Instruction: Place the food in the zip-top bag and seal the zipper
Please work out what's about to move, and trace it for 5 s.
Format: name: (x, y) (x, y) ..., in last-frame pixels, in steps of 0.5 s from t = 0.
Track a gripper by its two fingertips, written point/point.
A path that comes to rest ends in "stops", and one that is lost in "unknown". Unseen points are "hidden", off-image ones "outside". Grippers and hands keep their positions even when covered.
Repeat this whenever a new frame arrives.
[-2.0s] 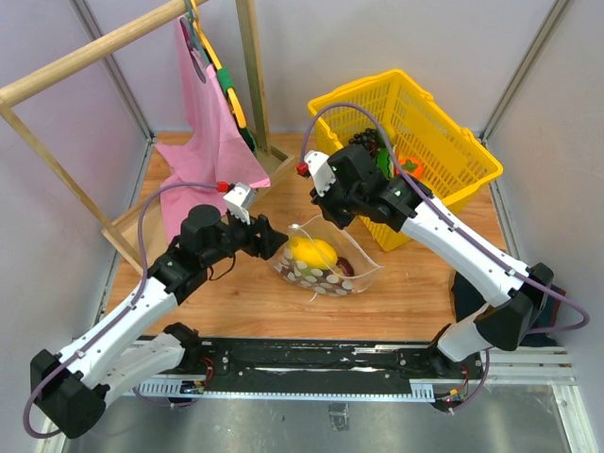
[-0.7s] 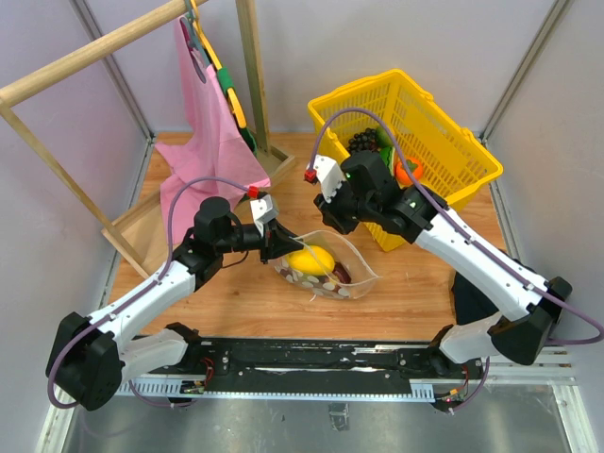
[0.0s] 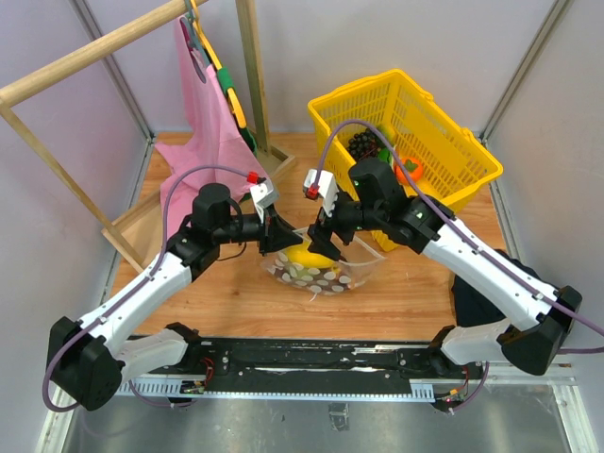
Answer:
robot's left gripper: (302, 238)/(303, 240) (300, 240)/(301, 242) (297, 241)/(297, 242) (290, 237)/(294, 246) (291, 243)/(296, 251) (297, 246)/(297, 246) (294, 246)/(294, 246) (293, 249)/(294, 249) (292, 249)/(292, 249) (291, 247)/(291, 247) (289, 245)/(289, 245)
robot's right gripper: (308, 249)/(319, 217) (305, 255)/(309, 227) (313, 246)/(313, 246) (317, 246)/(317, 245) (318, 245)/(318, 245) (317, 247)/(317, 245) (302, 249)/(303, 230) (284, 241)/(284, 227) (280, 242)/(280, 239) (284, 240)/(284, 238) (295, 240)/(295, 238)

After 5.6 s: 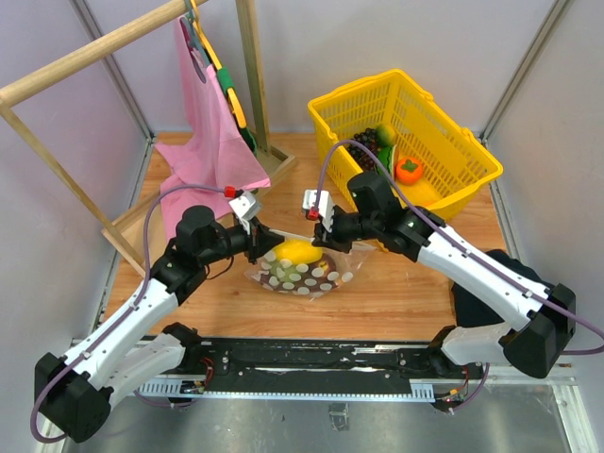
clear polka-dot zip-top bag of toy food: (307, 264) (301, 260) (295, 255) (294, 252) (295, 254) (288, 263) (284, 264) (292, 255) (300, 246) stops
robot's left gripper: (283, 237)/(283, 237) (274, 231)/(275, 231) (265, 224)/(265, 224) (262, 223)/(262, 223) (264, 226)/(265, 226) (265, 234)/(265, 234) (263, 220)/(265, 220) (250, 204)/(266, 205) (178, 203)/(212, 201) (169, 221)/(203, 218) (166, 221)/(200, 216)
robot's right gripper: (313, 242)/(314, 240) (327, 245)/(328, 243) (344, 242)/(344, 239) (356, 242)/(357, 240) (356, 242)/(357, 240) (347, 270)/(348, 268) (346, 239)/(347, 237) (346, 221)/(361, 209) (397, 208)/(438, 193) (433, 221)/(478, 220) (433, 223)/(478, 218)

